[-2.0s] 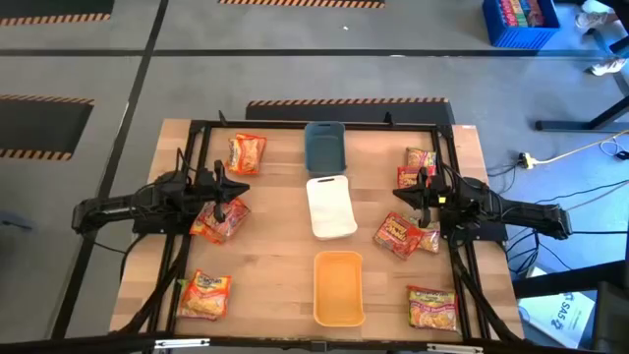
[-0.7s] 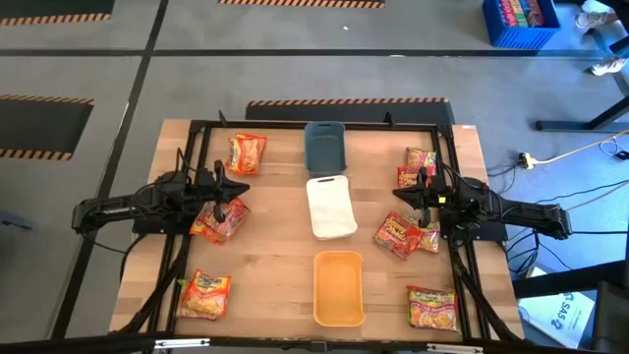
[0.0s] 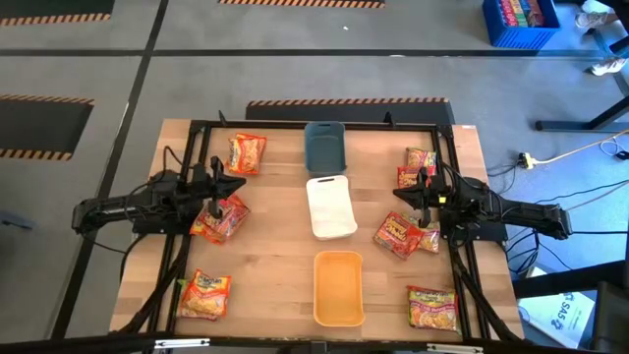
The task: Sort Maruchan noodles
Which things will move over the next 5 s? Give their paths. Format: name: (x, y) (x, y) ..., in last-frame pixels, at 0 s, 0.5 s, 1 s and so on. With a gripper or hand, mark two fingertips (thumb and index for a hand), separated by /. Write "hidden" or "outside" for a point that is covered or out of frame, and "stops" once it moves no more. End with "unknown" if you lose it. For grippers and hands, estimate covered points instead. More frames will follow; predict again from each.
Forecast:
red noodle packet: (398, 235) (398, 235) (398, 235) (398, 235) (398, 235) (398, 235) (398, 235) (398, 237) (396, 239) (391, 223) (375, 182)
robot's left gripper: (245, 180)/(245, 181) (242, 169)/(242, 170) (253, 170)/(253, 171) (258, 182)/(258, 183) (257, 179)/(257, 180) (257, 188)/(257, 189) (257, 192)/(257, 193) (257, 191)/(257, 193) (257, 191)/(257, 192) (255, 187)/(255, 188) (255, 175)/(255, 176)
robot's right gripper: (393, 192)/(393, 192) (398, 177)/(398, 177) (391, 175)/(392, 174) (392, 189)/(399, 175) (399, 196)/(410, 183) (395, 215)/(406, 204) (394, 226)/(404, 217) (387, 233)/(395, 226) (388, 232)/(390, 230) (382, 218)/(383, 216) (370, 175)/(371, 171)

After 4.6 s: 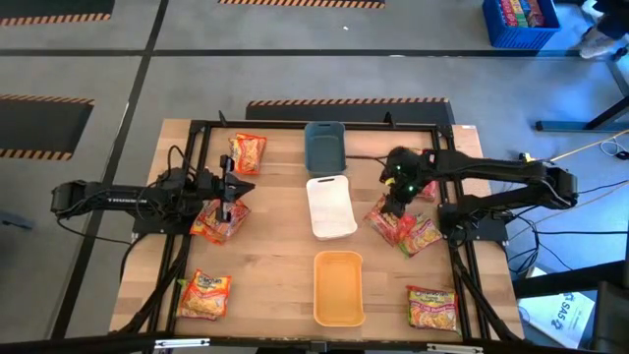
red noodle packet: (390, 219) (371, 173) (345, 139) (340, 133) (336, 128) (331, 123) (331, 127) (330, 130) stops
human hand on the right: outside outside outside outside outside (350, 333)/(357, 325) (346, 328)/(353, 320) (342, 325)/(349, 316) (339, 325)/(347, 314) stops
robot's left gripper: (255, 185)/(255, 186) (255, 175)/(255, 176) stops
robot's right gripper: (381, 211)/(382, 208) (368, 166)/(369, 162) (340, 134)/(341, 130) (322, 122)/(323, 118) (319, 120)/(319, 116) (323, 122)/(324, 118) (320, 127)/(320, 123) (322, 130)/(322, 126) (320, 134)/(322, 124) (318, 134)/(319, 125) (312, 133)/(314, 121)

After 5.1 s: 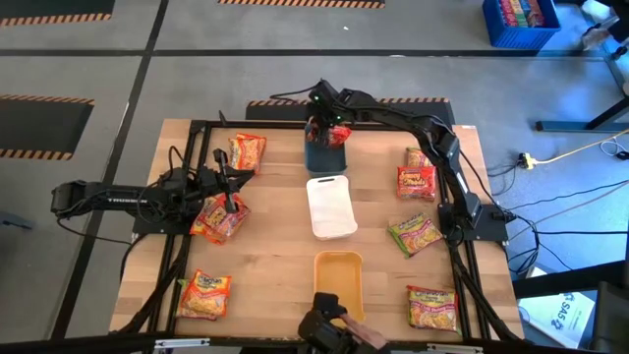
human hand on the right: (334, 323)/(342, 315) (362, 337)/(366, 328) (353, 333)/(356, 325) (350, 332)/(354, 324) outside outside outside outside (366, 344)/(371, 337) (356, 336)/(360, 328) (349, 330)/(352, 322)
robot's right gripper: (311, 132)/(314, 119) (330, 125)/(331, 119) (323, 129)/(323, 128) (321, 126)/(321, 126) (335, 122)/(338, 118) (324, 135)/(332, 123) (323, 137)/(327, 130) (322, 140)/(326, 133) (323, 139)/(327, 131) (322, 133)/(323, 132) (319, 128)/(319, 126)

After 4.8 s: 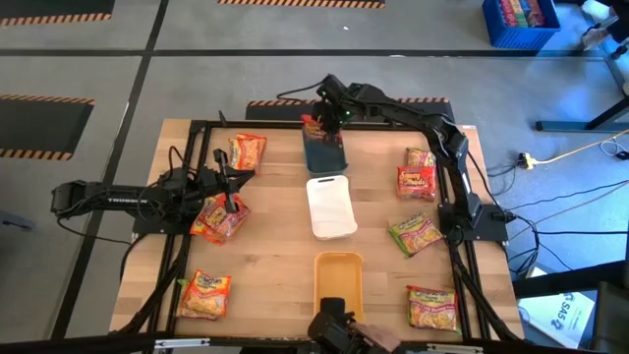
red noodle packet: (321, 130) (315, 134) (317, 136) (330, 133) (330, 129) (346, 121) (353, 128) (351, 139) (352, 142) (350, 135) (342, 125)
human hand on the right: (351, 331)/(354, 323) (345, 329)/(348, 320) (347, 331)/(350, 322) (360, 338)/(363, 330) (363, 335)/(366, 326) outside outside outside (385, 349)/(391, 343) (385, 349)/(392, 342) (381, 344)/(386, 335)
robot's left gripper: (255, 172)/(256, 173) (255, 172)/(256, 173) (255, 172)/(256, 173) (257, 171)/(258, 172) (280, 165)/(281, 166) (297, 164)/(297, 165) (302, 156)/(302, 157) (303, 143)/(304, 144) (298, 139)/(298, 139) (300, 138)/(300, 139) (297, 133)/(297, 134)
robot's right gripper: (321, 128)/(322, 126) (317, 132)/(317, 129) (322, 135)/(322, 132) (331, 133)/(331, 131) (327, 128)/(327, 126) (345, 111)/(346, 109) (352, 132)/(353, 130) (350, 139)/(351, 137) (347, 148)/(348, 146) (353, 134)/(353, 132) (344, 125)/(344, 123)

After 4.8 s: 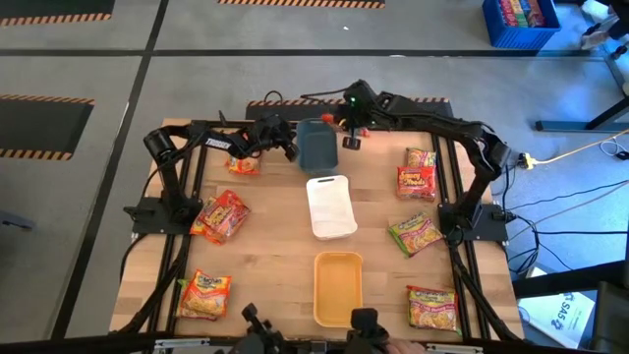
red noodle packet: (346, 125) (335, 125) (324, 125) (313, 125) (319, 122) (322, 123) (323, 125) stops
human hand on the right: (383, 348)/(389, 339) (378, 337)/(382, 327) (372, 326)/(375, 316) (367, 316)/(369, 304) (371, 314)/(374, 303) (372, 314)/(376, 304) (372, 315)/(376, 304) (372, 315)/(375, 305) (370, 315)/(372, 304) (368, 313)/(370, 302) (386, 340)/(390, 331)
robot's right gripper: (339, 123)/(340, 121) (331, 124)/(332, 121) (317, 119)/(317, 117) (318, 122)/(317, 119) (323, 119)/(323, 116) (325, 118)/(325, 115) (321, 118)/(321, 115) (321, 120)/(321, 117) (322, 121)/(322, 118) (326, 123)/(327, 113) (344, 133)/(344, 122)

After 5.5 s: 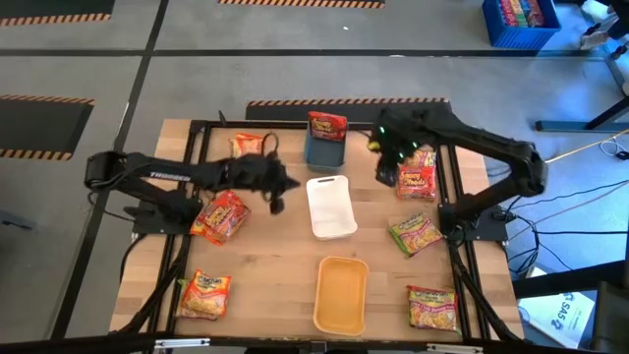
robot's left gripper: (300, 186)/(300, 187) (294, 203)/(294, 204) stops
robot's right gripper: (378, 172)/(380, 163) (399, 162)/(404, 155) (406, 158)/(414, 146) (410, 169)/(417, 156) (413, 179)/(418, 167) (411, 181)/(414, 175) (414, 174)/(414, 174) (408, 164)/(408, 164) (397, 170)/(404, 158) (397, 171)/(403, 158) (401, 177)/(407, 166)

